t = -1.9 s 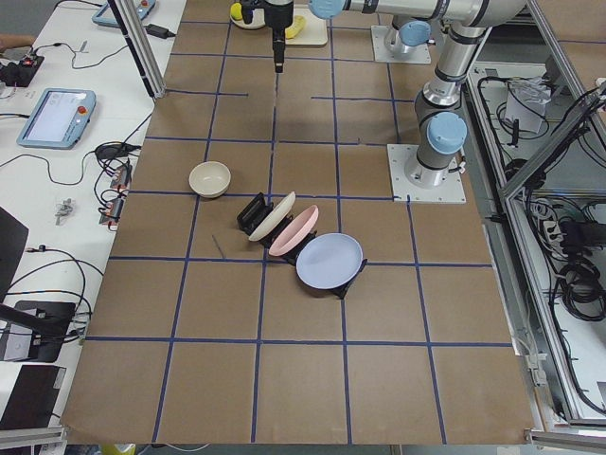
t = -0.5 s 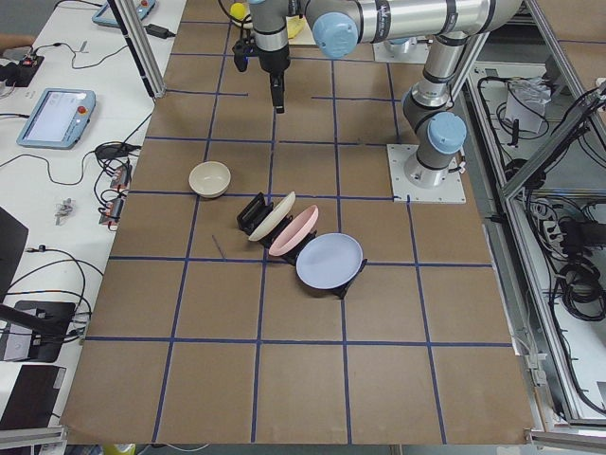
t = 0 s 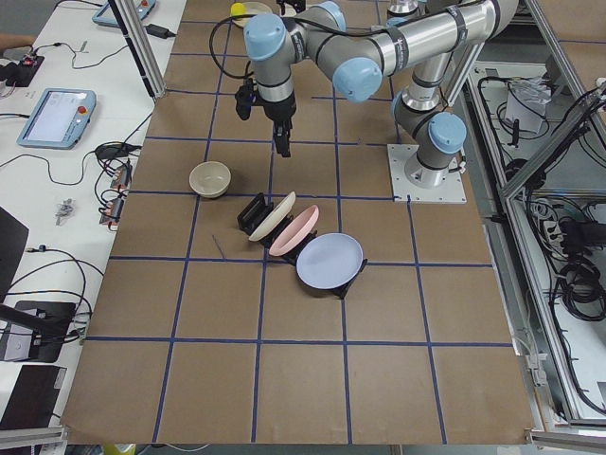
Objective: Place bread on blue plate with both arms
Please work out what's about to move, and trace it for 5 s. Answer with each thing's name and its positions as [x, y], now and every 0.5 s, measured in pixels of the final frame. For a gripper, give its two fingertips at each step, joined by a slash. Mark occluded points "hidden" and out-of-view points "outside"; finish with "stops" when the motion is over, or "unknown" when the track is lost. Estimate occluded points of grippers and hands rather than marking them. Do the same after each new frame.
blue plate: [329, 261] [329, 261] [329, 261] [329, 261] [329, 261] [329, 261] [329, 261] [330, 259] [339, 236] [347, 212] [334, 176]
left gripper: [287, 157]/[284, 152] [302, 231]/[303, 224] [306, 268]/[309, 261] [306, 288]/[309, 281] [305, 308]/[309, 300] [305, 309]/[309, 301] [306, 303]/[310, 295] [307, 295]/[311, 288] [315, 272]/[318, 265] [322, 249]/[324, 243] [312, 208]/[314, 203]

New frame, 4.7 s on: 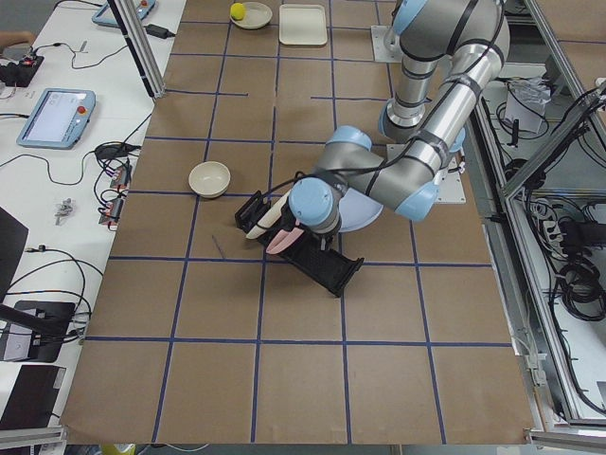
blue plate: [350, 205] [325, 161] [301, 118] [290, 105] [282, 97] [276, 91] stops
yellow bread: hidden hidden hidden hidden hidden [280, 28] [274, 57] [269, 84] stops
left gripper: [325, 241]/[327, 236] [305, 191]/[307, 187] [286, 142]/[288, 138] [277, 126]/[279, 123] [270, 116]/[271, 112] [264, 108]/[265, 104] [263, 112]/[264, 107] [262, 116]/[263, 109] [265, 116]/[266, 110] [268, 96]/[269, 90] [271, 76]/[271, 71]
right gripper: outside outside outside outside outside [272, 24]/[277, 32] [266, 52]/[273, 60] [261, 77]/[269, 86] [259, 66]/[270, 74] [262, 63]/[273, 70] [265, 59]/[275, 65]

